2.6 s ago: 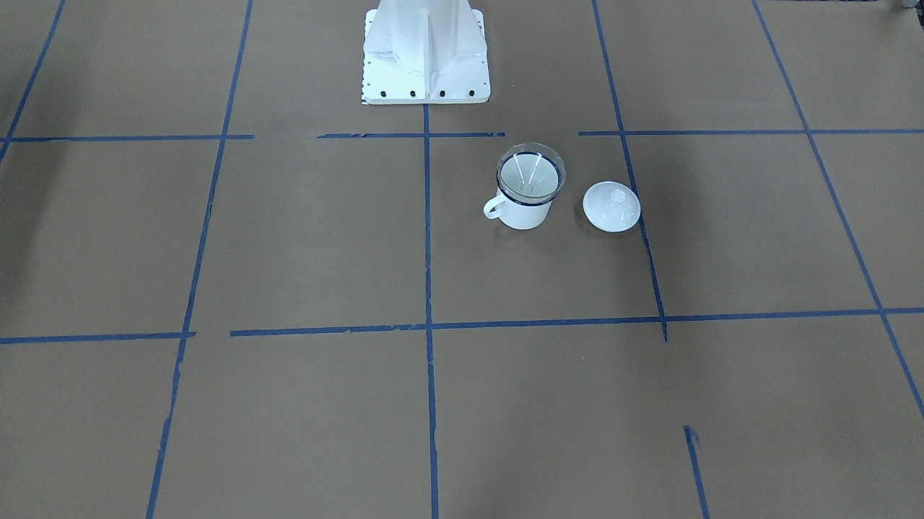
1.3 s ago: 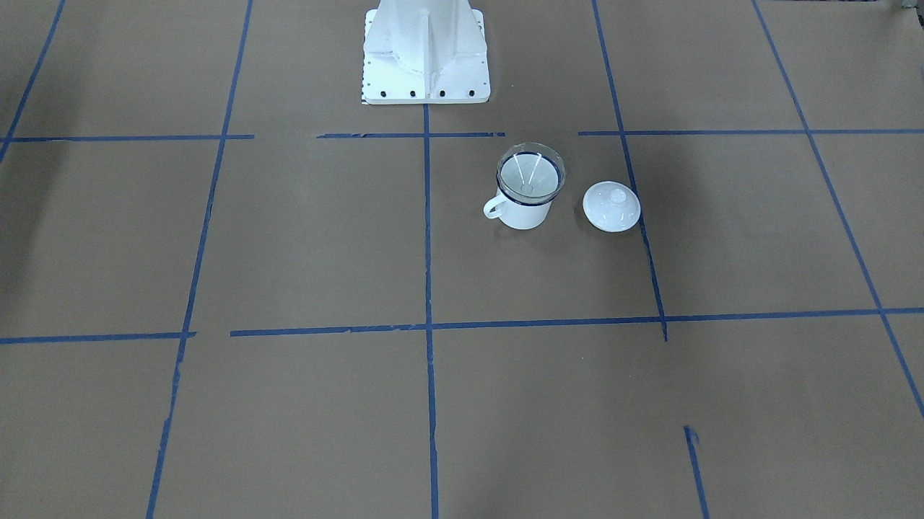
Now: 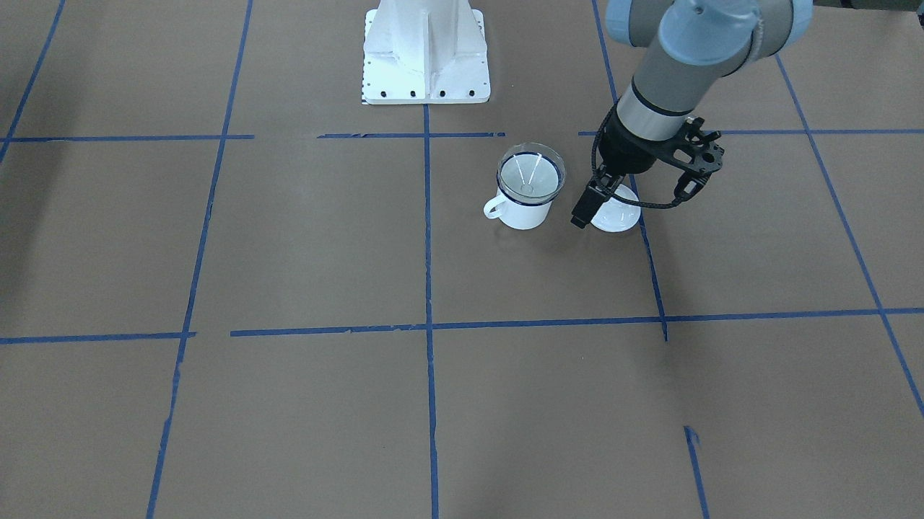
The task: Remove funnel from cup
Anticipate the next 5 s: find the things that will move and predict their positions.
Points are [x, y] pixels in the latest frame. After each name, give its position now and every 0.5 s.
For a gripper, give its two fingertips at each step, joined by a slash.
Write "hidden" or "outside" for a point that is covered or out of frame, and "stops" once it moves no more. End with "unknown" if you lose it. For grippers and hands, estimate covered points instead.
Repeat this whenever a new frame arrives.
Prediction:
clear plastic funnel: [531, 174] [531, 174] [531, 174] [531, 174] [531, 174] [532, 171] [534, 165] [536, 160] [558, 249] [581, 339] [585, 367]
robot's left gripper: [606, 188]/[580, 224] [556, 176]/[537, 209] [540, 179]/[523, 209] [532, 188]/[518, 212] [526, 188]/[516, 206] [520, 193]/[518, 197] [518, 181]/[517, 182] [536, 192]/[535, 193] [555, 272]/[555, 273] [577, 365]/[576, 367] [585, 381]/[585, 382]

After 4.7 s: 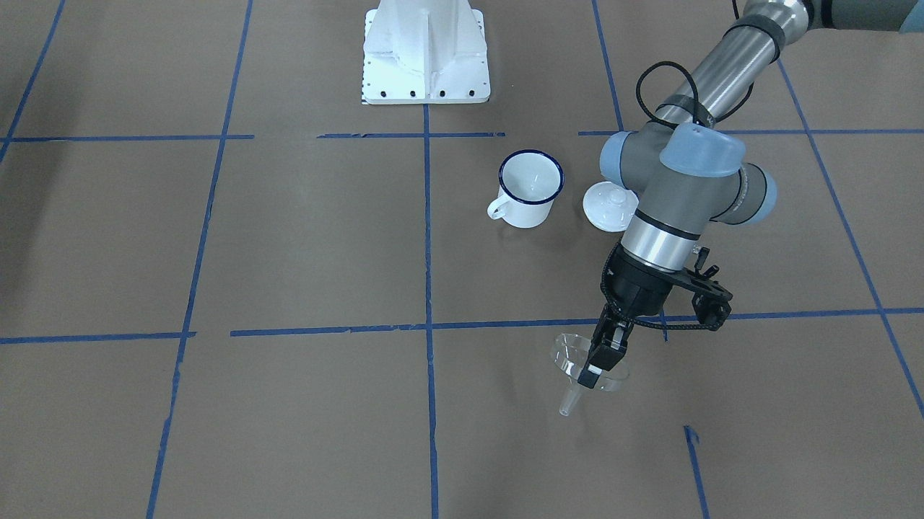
robot's left gripper: [584, 380]/[584, 381] [585, 381]/[585, 382] [583, 376]/[583, 377] [580, 364]/[579, 373] [584, 315]/[574, 336] [629, 245]/[606, 269] [641, 208]/[617, 232] [627, 192]/[606, 215] stops

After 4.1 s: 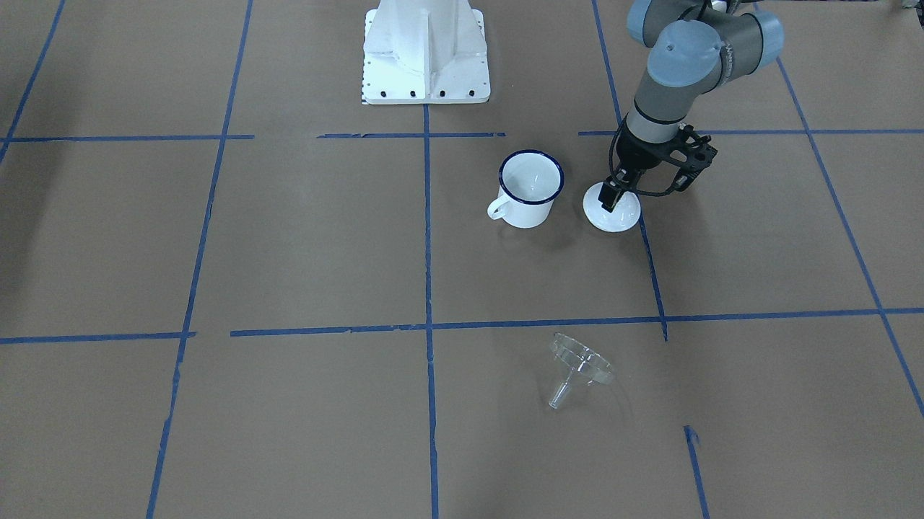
white round lid: [611, 206] [610, 207] [610, 207] [609, 207] [607, 203] [593, 196] [573, 186] [553, 177] [543, 172] [536, 168] [534, 168]
robot's left gripper: [628, 186]/[607, 208] [629, 190]/[607, 212] [626, 193]/[606, 212] [620, 196]/[608, 208] [620, 187]/[609, 197] [625, 167]/[615, 178] [592, 159]/[580, 171] [562, 160]/[551, 173] [555, 155]/[544, 168] [547, 150]/[537, 164] [546, 153]/[535, 166]

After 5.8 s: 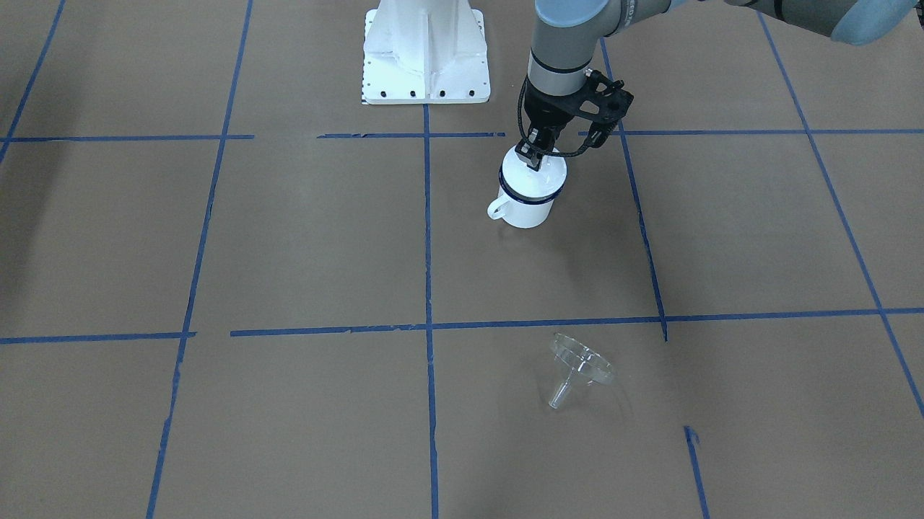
robot's left gripper: [544, 154]/[534, 168] [543, 154]/[532, 168] [542, 156]/[532, 170] [543, 156]/[530, 172] [553, 142]/[524, 177] [599, 158]/[558, 185] [739, 189]/[689, 203] outside/[879, 217] outside outside outside

